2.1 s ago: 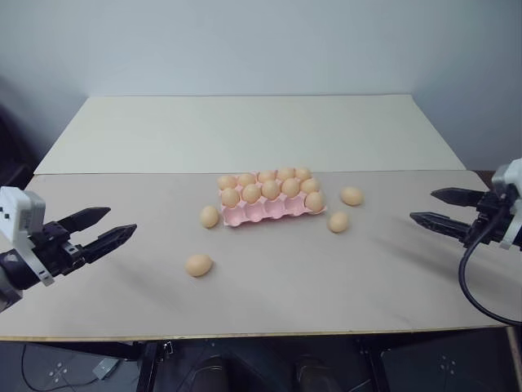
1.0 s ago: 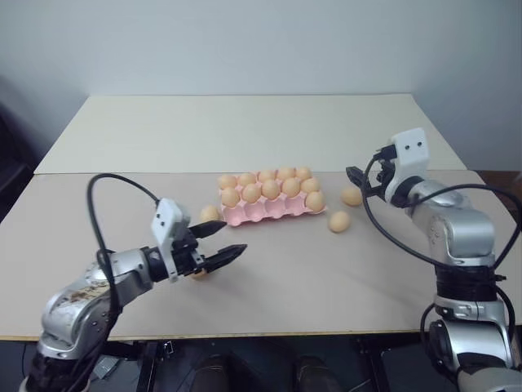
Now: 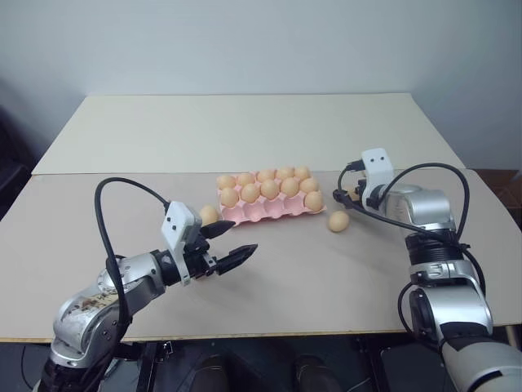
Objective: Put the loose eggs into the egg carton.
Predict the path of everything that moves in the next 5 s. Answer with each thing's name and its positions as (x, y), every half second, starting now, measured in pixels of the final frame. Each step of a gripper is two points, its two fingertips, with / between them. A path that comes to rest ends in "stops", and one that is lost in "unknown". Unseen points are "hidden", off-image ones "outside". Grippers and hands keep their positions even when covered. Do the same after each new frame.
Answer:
brown egg: (352, 196) (349, 194) (347, 186) (310, 179) (295, 191) (295, 199) stops
left gripper: (236, 222)/(258, 245) (237, 219)/(259, 242) (233, 217)/(255, 240) (215, 218)/(239, 239) (217, 218)/(241, 239) (217, 217)/(241, 238) (200, 211)/(224, 233) (186, 208)/(207, 233) (181, 212)/(201, 237) (179, 218)/(200, 241) (182, 220)/(204, 243)
right gripper: (361, 185)/(334, 194) (357, 186)/(332, 195) (356, 180)/(337, 190) (318, 173)/(295, 184) (304, 185)/(280, 198) (307, 181)/(281, 196) (349, 184)/(325, 204) (399, 193)/(377, 215) (418, 196)/(395, 216) (365, 189)/(339, 202) (350, 202)/(321, 210)

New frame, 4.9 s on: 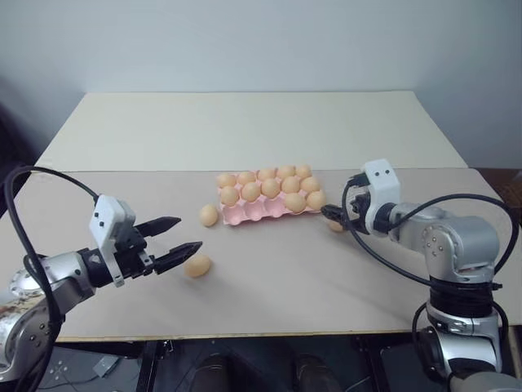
brown egg: (338, 221) (338, 221) (338, 220) (341, 218) (345, 208) (311, 203) (277, 197) (277, 201) (281, 204) stops
left gripper: (181, 219)/(203, 243) (186, 222)/(207, 245) (187, 222)/(208, 246) (186, 220)/(208, 244) (186, 222)/(207, 246) (192, 223)/(214, 245) (197, 225)/(221, 245) (198, 223)/(222, 244) (173, 220)/(198, 241) (161, 228)/(186, 249) (176, 238)/(202, 258)
right gripper: (351, 202)/(321, 209) (348, 204)/(322, 212) (349, 213)/(325, 220) (349, 212)/(330, 220) (353, 203)/(331, 214) (320, 198)/(297, 210) (286, 193)/(263, 207) (284, 188)/(257, 202) (300, 175)/(276, 198) (344, 184)/(326, 211) (367, 182)/(352, 213)

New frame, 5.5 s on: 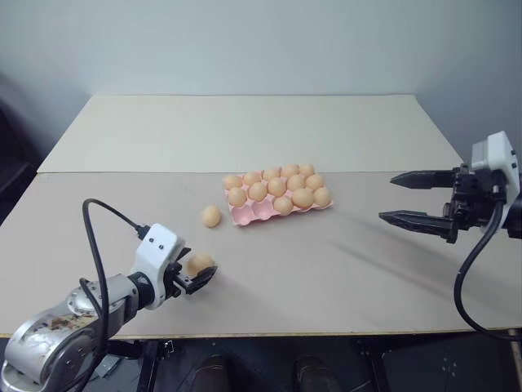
brown egg: (200, 265) (200, 265) (202, 254) (217, 227) (250, 203) (265, 200) (266, 207) stops
left gripper: (191, 249)/(218, 266) (193, 252)/(216, 266) (196, 243)/(216, 254) (210, 216)/(230, 228) (243, 194)/(263, 205) (256, 189)/(279, 199) (221, 194)/(250, 205) (143, 191)/(177, 213) (139, 188)/(171, 210) (165, 200)/(196, 214) (194, 207)/(222, 216)
right gripper: (390, 180)/(378, 215) (389, 180)/(377, 213) (387, 180)/(375, 215) (385, 182)/(372, 217) (383, 185)/(370, 221) (382, 186)/(369, 222) (380, 184)/(367, 221) (373, 183)/(362, 219) (369, 181)/(358, 217) (367, 182)/(356, 218) (366, 179)/(354, 216)

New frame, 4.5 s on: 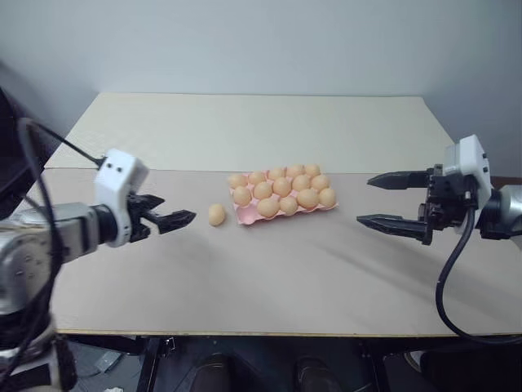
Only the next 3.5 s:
brown egg: (216, 215) (216, 215) (215, 214) (211, 212) (217, 207) (234, 201) (241, 203) (245, 212)
left gripper: (165, 200)/(196, 214) (194, 207)/(222, 216) (202, 207)/(227, 213) (204, 205)/(223, 210) (211, 201)/(229, 205) (227, 193)/(248, 199) (234, 194)/(254, 198) (231, 201)/(256, 213)

